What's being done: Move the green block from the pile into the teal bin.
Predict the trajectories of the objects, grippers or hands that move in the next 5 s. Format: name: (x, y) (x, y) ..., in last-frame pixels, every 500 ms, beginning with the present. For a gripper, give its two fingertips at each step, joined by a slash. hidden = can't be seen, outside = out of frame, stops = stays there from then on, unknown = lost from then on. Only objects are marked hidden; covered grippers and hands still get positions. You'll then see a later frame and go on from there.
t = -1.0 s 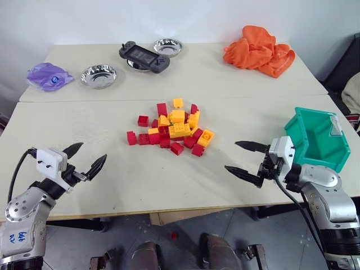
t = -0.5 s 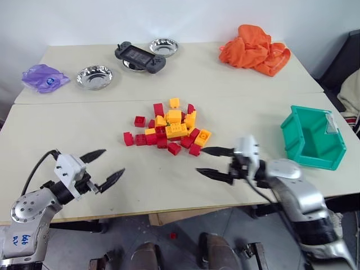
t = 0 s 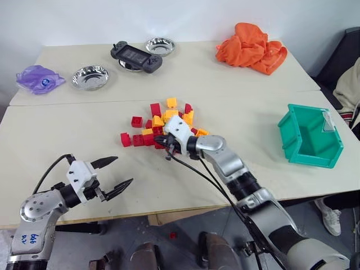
green block: hidden (169, 115) (165, 116) (173, 115) (177, 115) (183, 114) (187, 115) (195, 116) (208, 107) (250, 154) (240, 153)
purple plastic bag: (39, 79) (31, 82) (24, 85) (39, 80) (46, 78) (52, 75) (49, 67) (43, 55) hidden hidden hidden
yellow square block: (172, 102) (177, 95) (173, 91) (182, 92) (186, 92) (192, 91) (194, 91) (195, 91) (198, 91) (196, 92) (193, 92)
long yellow block: (188, 118) hidden (199, 116) (208, 117) (211, 117) (217, 118) (219, 118) (219, 118) (222, 119) (221, 118) (218, 118)
yellow rounded block: (201, 137) (197, 140) (201, 143) (208, 142) (211, 142) (217, 143) (218, 144) (218, 144) (221, 145) hidden (217, 143)
red curved block: (188, 109) hidden (181, 110) (188, 110) (192, 110) (198, 110) (200, 110) (202, 109) hidden (203, 110) hidden
red square block: hidden (189, 150) (181, 162) (186, 163) (190, 163) (193, 164) (195, 164) (195, 164) (197, 164) (196, 164) (194, 164)
red square block: hidden (166, 148) (159, 151) (165, 150) (168, 149) (173, 149) (174, 149) (174, 149) (177, 148) hidden (173, 148)
left gripper: (118, 157)/(133, 178) (118, 148)/(135, 168) (119, 140)/(137, 160) (115, 142)/(132, 160) (115, 130)/(133, 149) (180, 98)/(189, 119) (185, 106)/(189, 124) (193, 109)/(196, 121) (202, 100)/(208, 112) (246, 146)/(249, 159) (235, 125)/(234, 148)
right gripper: (154, 138)/(155, 141) (173, 108)/(174, 112) (176, 127)/(177, 129) (212, 128)/(205, 143) (237, 137)/(225, 157) (244, 136)/(229, 159) (251, 138)/(233, 160) (255, 138)/(235, 160) (260, 140)/(240, 161) (308, 169)/(278, 184) (300, 158)/(272, 177)

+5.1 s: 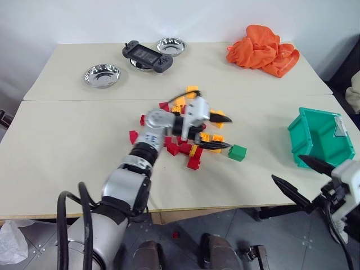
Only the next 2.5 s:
green block: (237, 152) (239, 153) (239, 152) (262, 151) (303, 151) (323, 151)
left gripper: (232, 120)/(231, 146) (166, 130)/(171, 157) (150, 144)/(157, 169) (159, 141)/(167, 167) (170, 134)/(179, 160) (168, 125)/(178, 150)
right gripper: (299, 156)/(271, 175) (256, 145)/(244, 166) (243, 146)/(236, 161) (266, 144)/(261, 154) (307, 138)/(306, 145) (325, 134)/(326, 139)

